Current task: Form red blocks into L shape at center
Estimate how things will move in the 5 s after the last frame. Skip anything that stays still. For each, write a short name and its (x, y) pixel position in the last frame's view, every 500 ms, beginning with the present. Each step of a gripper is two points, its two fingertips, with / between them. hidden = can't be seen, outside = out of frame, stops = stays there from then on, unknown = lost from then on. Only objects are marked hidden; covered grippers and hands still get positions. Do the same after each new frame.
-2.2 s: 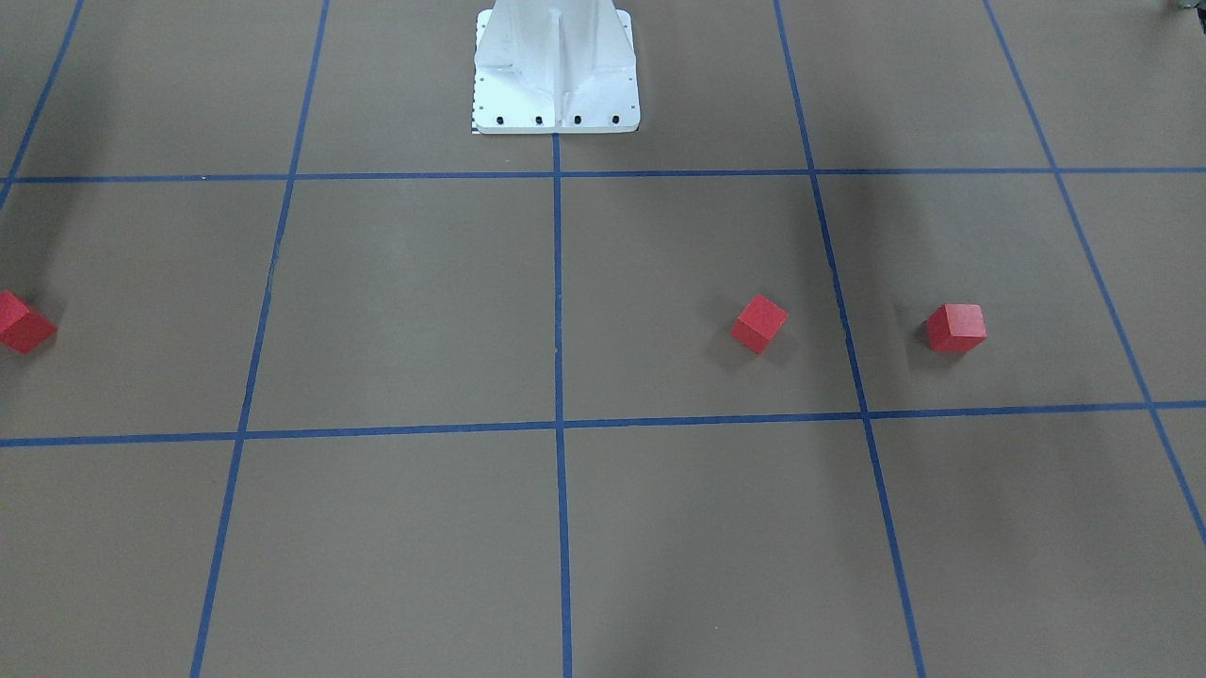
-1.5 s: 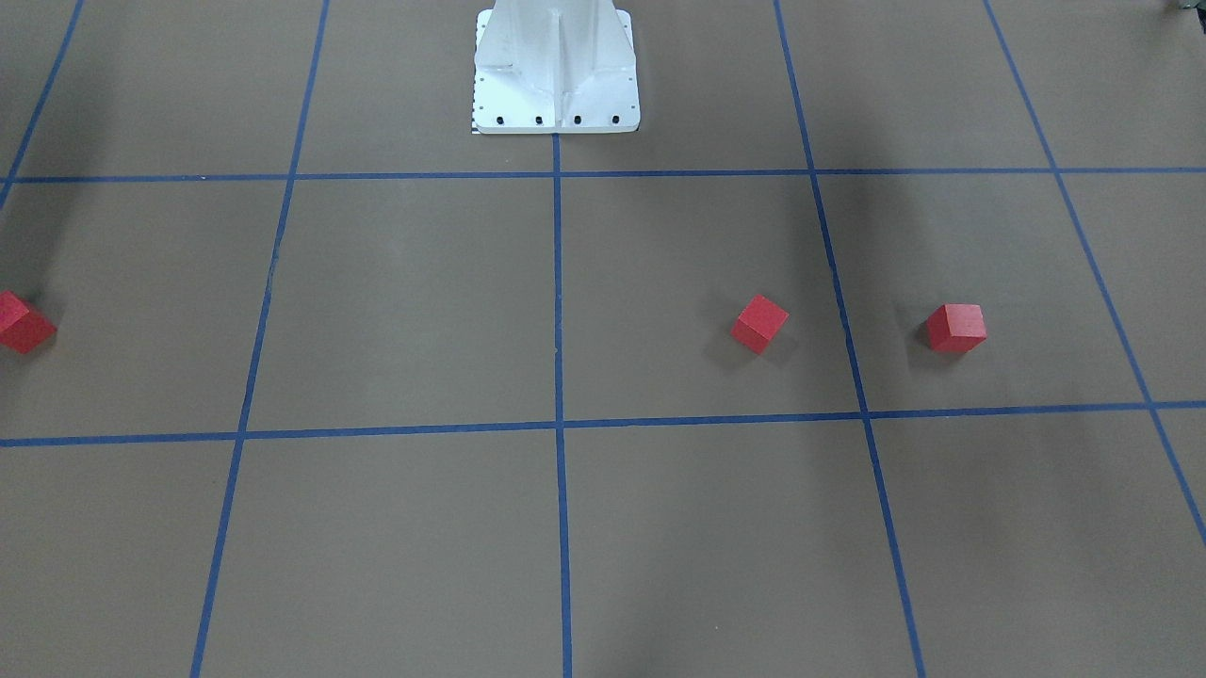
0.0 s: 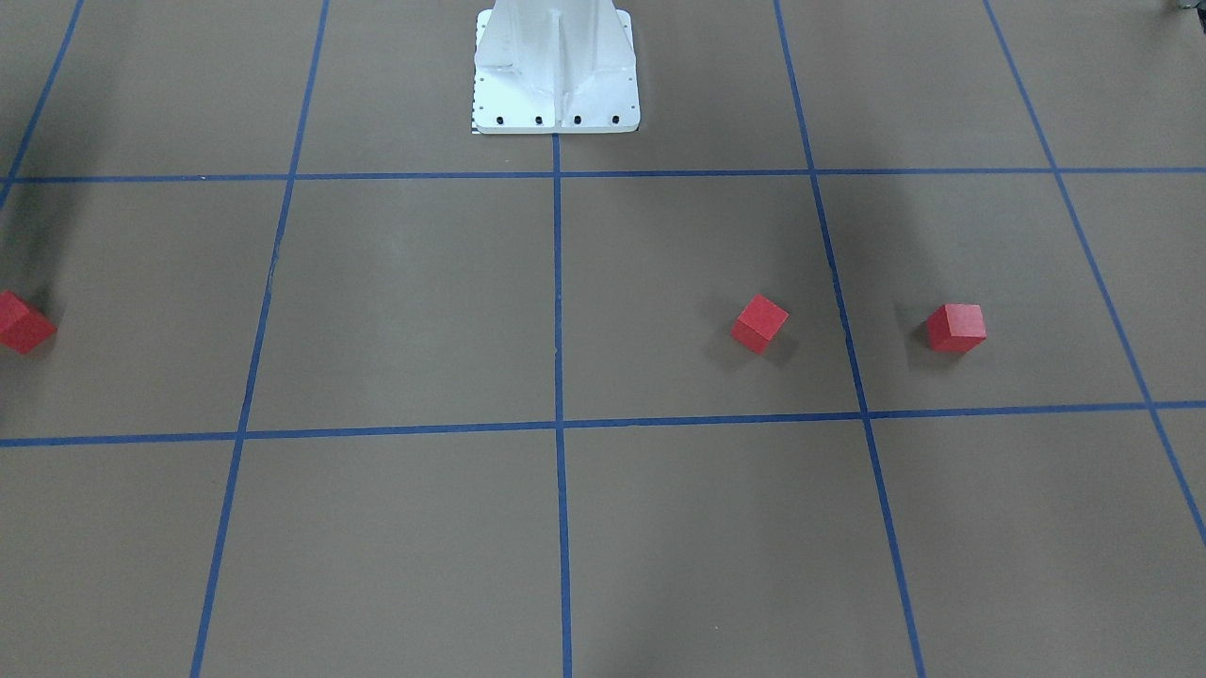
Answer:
red cube block: (21, 322) (21, 322) (21, 322) (24, 326) (29, 333) (96, 336) (250, 332) (404, 328) (490, 301) (549, 282) (560, 277)
robot's right gripper: outside (2, 312)/outside (29, 310)/outside (41, 315)/outside (38, 327)/outside (98, 348)/(57, 362) (276, 363)/(238, 369) (462, 326)/(422, 326) (551, 300)/(512, 299) (573, 288)/(536, 288) (579, 286)/(542, 286)

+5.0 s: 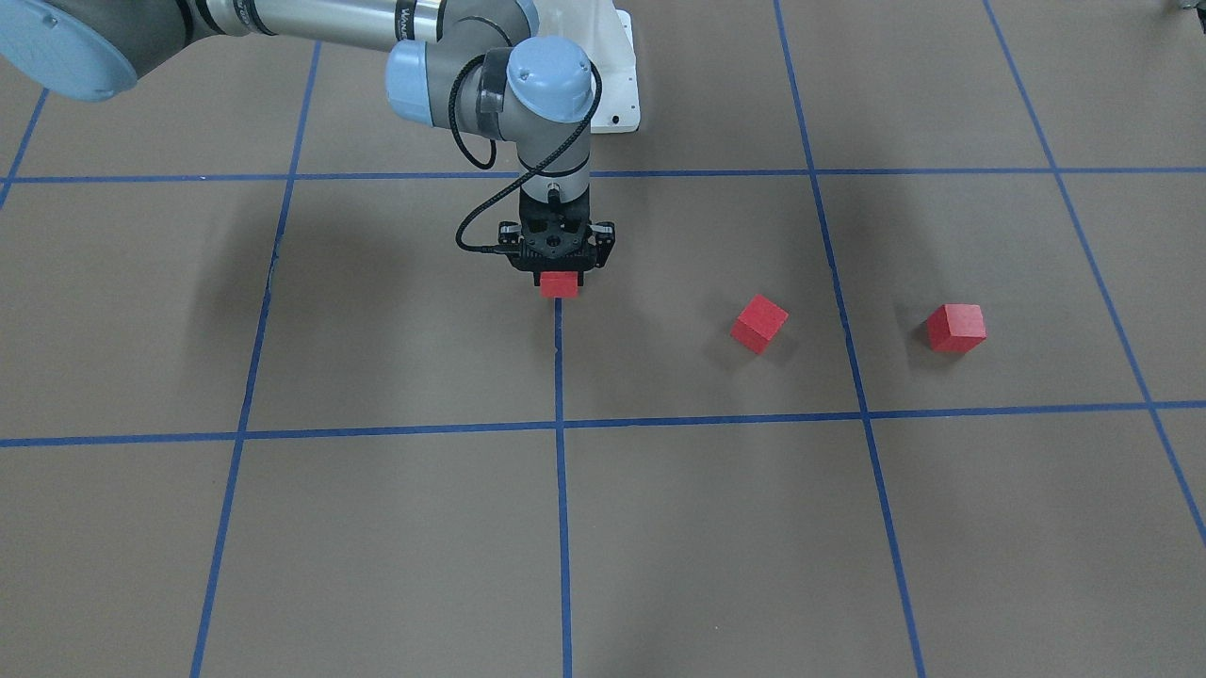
red cube block: (759, 324) (759, 324) (759, 324) (759, 324) (759, 324) (759, 324) (759, 324) (759, 324) (750, 323) (738, 322) (725, 320)
robot's left gripper: outside outside outside outside (1131, 318)/(1052, 285) (907, 319)/(843, 278) (832, 314)/(774, 277) (795, 329)/(739, 295) (792, 339)/(738, 303) (782, 338)/(740, 311) (746, 326)/(713, 307)
robot's right gripper: (579, 286)/(542, 286) (579, 284)/(542, 284) (589, 280)/(535, 281) (556, 286)/(485, 286) (357, 345)/(271, 350) (94, 365)/outside outside outside stops

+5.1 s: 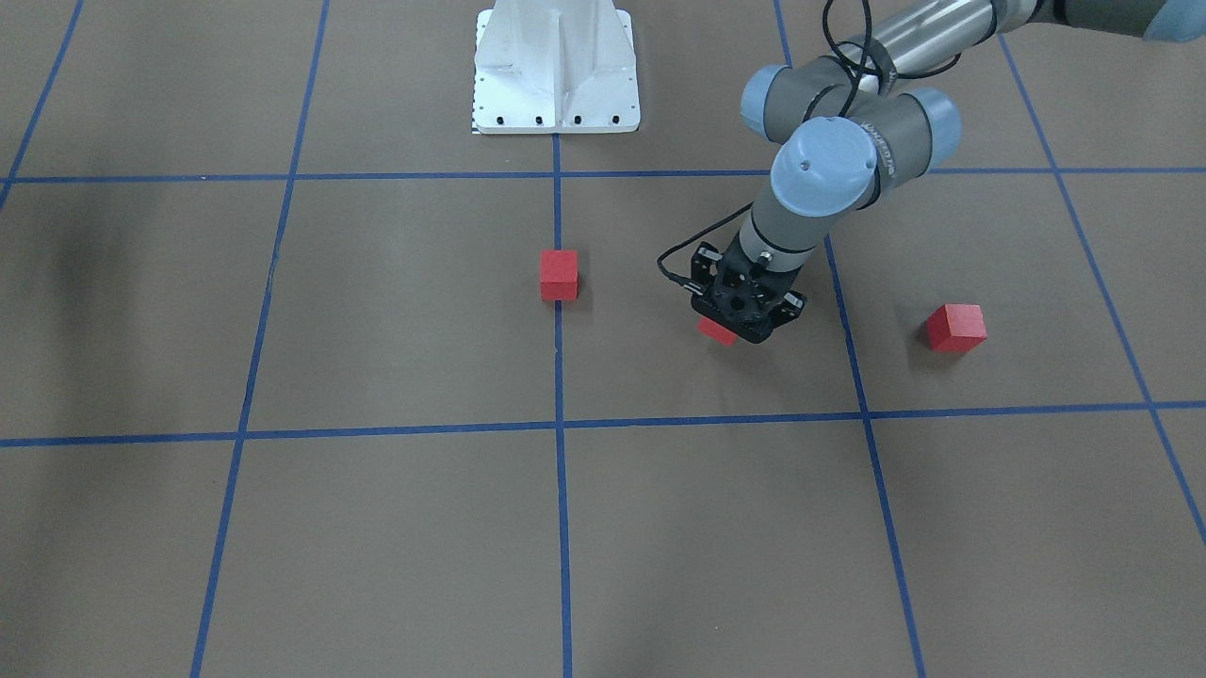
red cube block: (722, 320) (644, 322) (566, 324) (557, 322) (559, 321) (559, 319) stops
robot's left gripper: (724, 323)/(688, 305) (603, 331)/(563, 322) (570, 331)/(531, 327) (574, 327)/(535, 327) (581, 324)/(542, 326) (577, 320)/(539, 321) stops

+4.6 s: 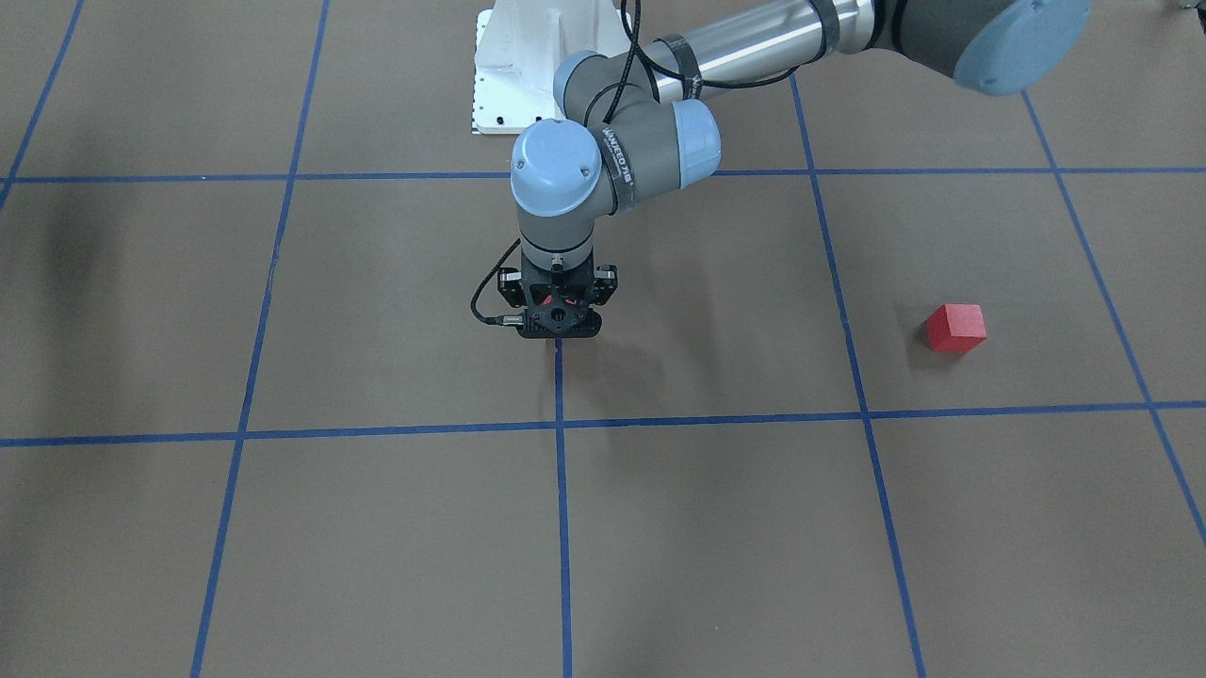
robot's left gripper: (576, 314)/(537, 315) (576, 312)/(538, 313) (575, 310)/(537, 310) (574, 307)/(536, 308) (573, 307)/(536, 307) (573, 307)/(535, 307) (573, 307)/(536, 307) (574, 307)/(535, 307) (576, 306)/(532, 306) (581, 306)/(533, 306) (586, 292)/(520, 290)

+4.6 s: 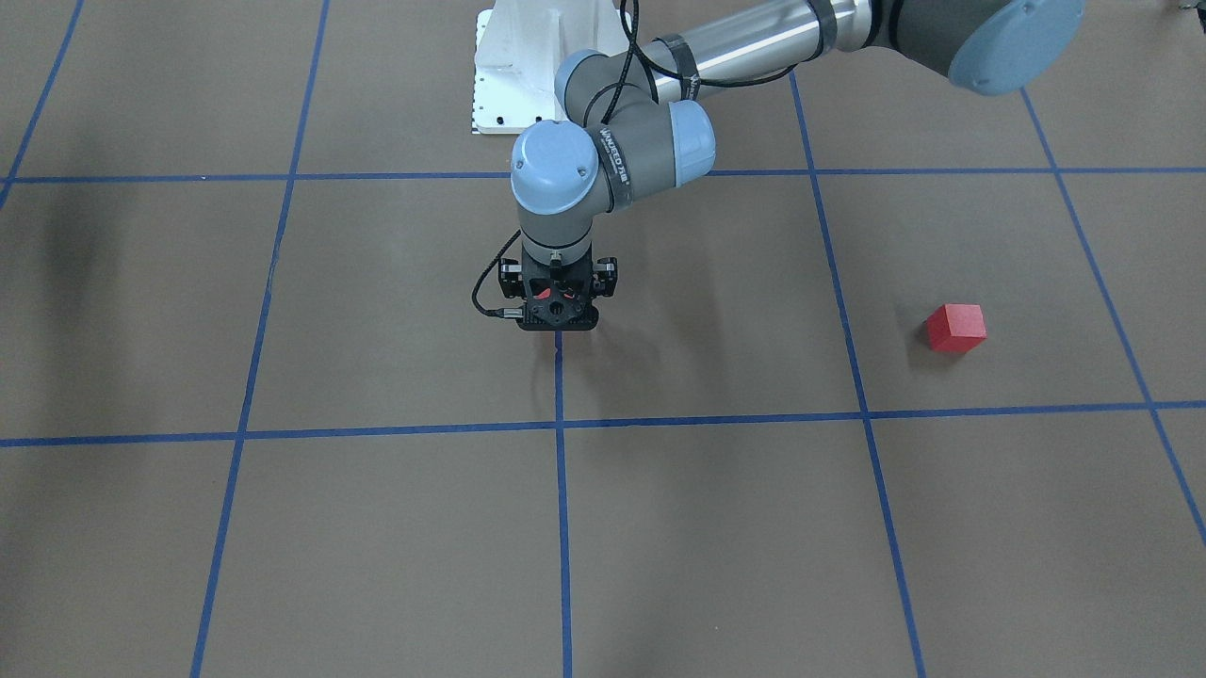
robot's left gripper: (582, 305)/(532, 305) (588, 290)/(522, 287) (695, 288)/(631, 275) (887, 303)/(819, 291) (980, 293)/(910, 289) (989, 300)/(924, 292) (992, 311)/(928, 303) (994, 315)/(930, 307) (991, 322)/(927, 314) (992, 329)/(929, 319) (997, 335)/(934, 324)

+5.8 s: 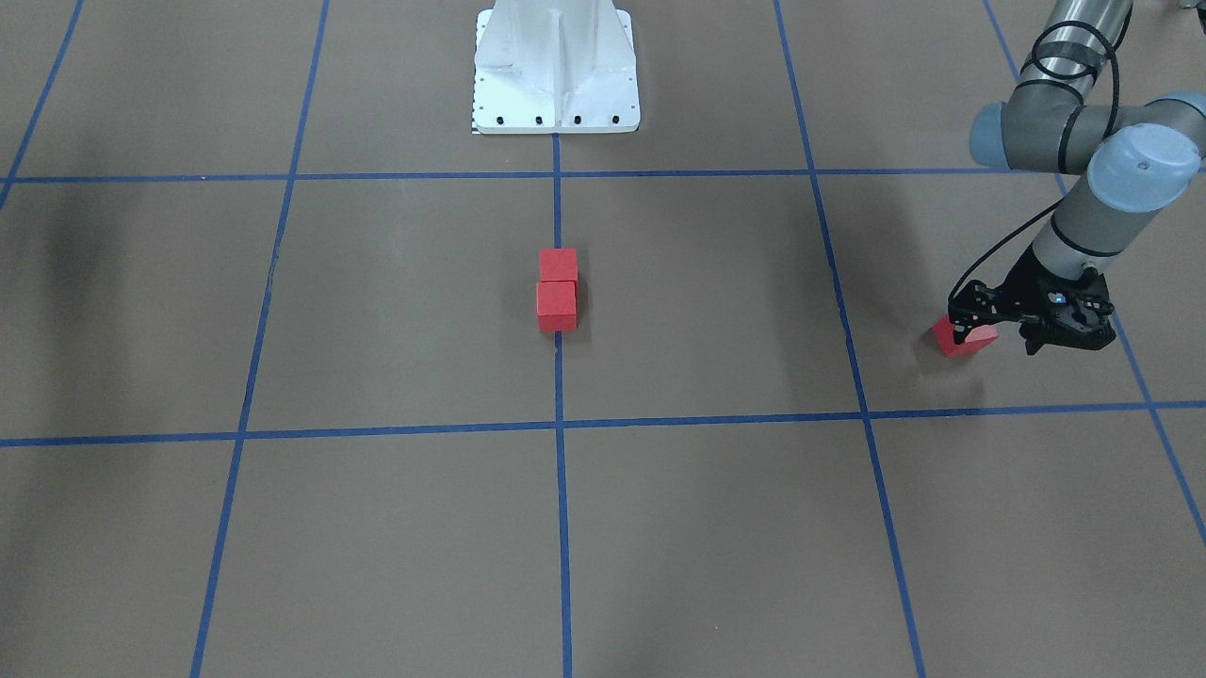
red cube block: (965, 333) (965, 333) (965, 333) (970, 333) (975, 332) (966, 336) (939, 346) (912, 356) (839, 343) (746, 302) (678, 273)
robot's left gripper: (1024, 352)/(957, 342) (1022, 347)/(956, 341) (1015, 342)/(957, 342) (1004, 338)/(957, 338) (1002, 335)/(958, 335) (993, 331)/(957, 331) (965, 340)/(927, 336) (916, 374)/(875, 353) (853, 357)/(815, 331) (754, 316)/(724, 286) (690, 298)/(664, 263)

